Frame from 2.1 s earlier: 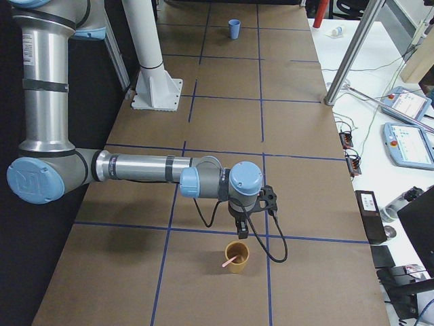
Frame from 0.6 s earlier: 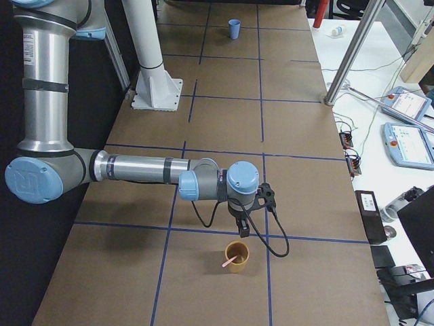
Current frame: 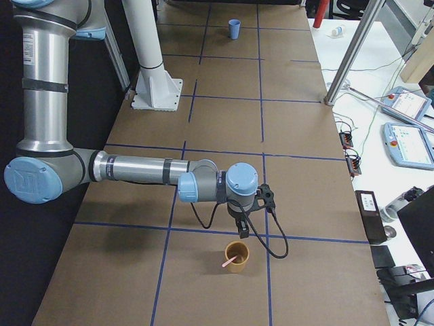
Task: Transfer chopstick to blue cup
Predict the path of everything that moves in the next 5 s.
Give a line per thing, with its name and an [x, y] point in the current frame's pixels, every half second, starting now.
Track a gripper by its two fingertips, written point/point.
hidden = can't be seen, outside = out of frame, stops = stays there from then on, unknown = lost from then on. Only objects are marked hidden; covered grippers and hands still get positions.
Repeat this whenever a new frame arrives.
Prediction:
blue cup: [234, 29] [234, 29] [234, 29] [234, 33] [234, 51] [235, 69] [235, 80] [235, 87] [234, 89] stops
robot's left gripper: outside/[237, 3] [236, 10]/[234, 15] [233, 18]/[231, 23] [233, 24]/[232, 26] [239, 35]/[239, 35] [231, 65]/[231, 65] [232, 79]/[232, 80] [231, 83]/[232, 83] [231, 84]/[231, 84] [229, 84]/[230, 86] [233, 67]/[237, 71]

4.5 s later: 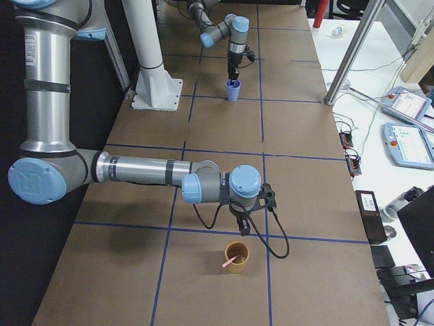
pink chopstick: [231, 260] [231, 260] [231, 260] [231, 260] [231, 260] [230, 261] [229, 261] [233, 241] [238, 215] [242, 184] [241, 141]
robot's left gripper: [229, 84]/[230, 86] [233, 67]/[237, 71] [233, 64]/[237, 68] [233, 64]/[237, 68] [233, 64]/[237, 68] [233, 64]/[237, 68] [233, 64]/[237, 68] [233, 65]/[237, 69] [233, 65]/[237, 69] [233, 63]/[237, 67] [237, 56]/[241, 60]
robot's right gripper: [236, 206]/[242, 229] [236, 207]/[242, 230] [236, 223]/[249, 244] [224, 235]/[241, 255] [219, 242]/[236, 261] [219, 253]/[233, 267] [226, 261]/[228, 262] [225, 245]/[226, 247] [228, 218]/[229, 220] [240, 177]/[241, 179] [245, 119]/[245, 120]

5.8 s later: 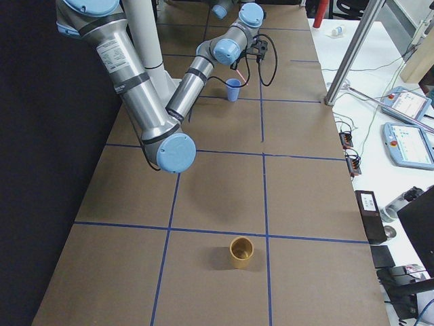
pink chopstick: [241, 75] [236, 73] [233, 72] [232, 76] [232, 80] [231, 82] [228, 82] stops
robot's left gripper: [244, 44]/[248, 48] [244, 42]/[248, 47] [244, 42]/[248, 46] [244, 43]/[248, 47] [244, 43]/[248, 47] [244, 43]/[248, 47] [243, 41]/[246, 46] [247, 28]/[248, 34] [254, 10]/[253, 15] outside/[252, 0] outside
robot's right gripper: [233, 65]/[233, 67] [230, 59]/[229, 60] [228, 59]/[227, 60] [230, 65]/[229, 66] [231, 70]/[230, 71] [233, 68]/[229, 73] [247, 73]/[238, 86] [253, 109]/[248, 124] [254, 160]/[255, 178] [245, 207]/[251, 230] [242, 217]/[250, 240]

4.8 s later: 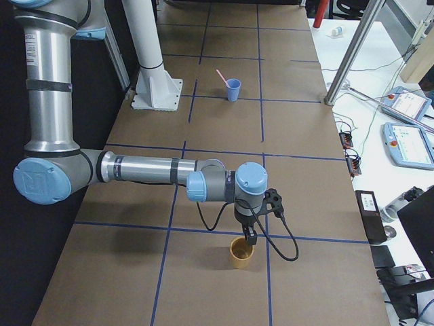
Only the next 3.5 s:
robot's right gripper: [241, 217]/[248, 241] [244, 213]/[252, 237] [248, 204]/[255, 227] [253, 196]/[260, 219] [247, 198]/[254, 221] [232, 203]/[238, 226] [229, 204]/[234, 228] [229, 200]/[234, 224]

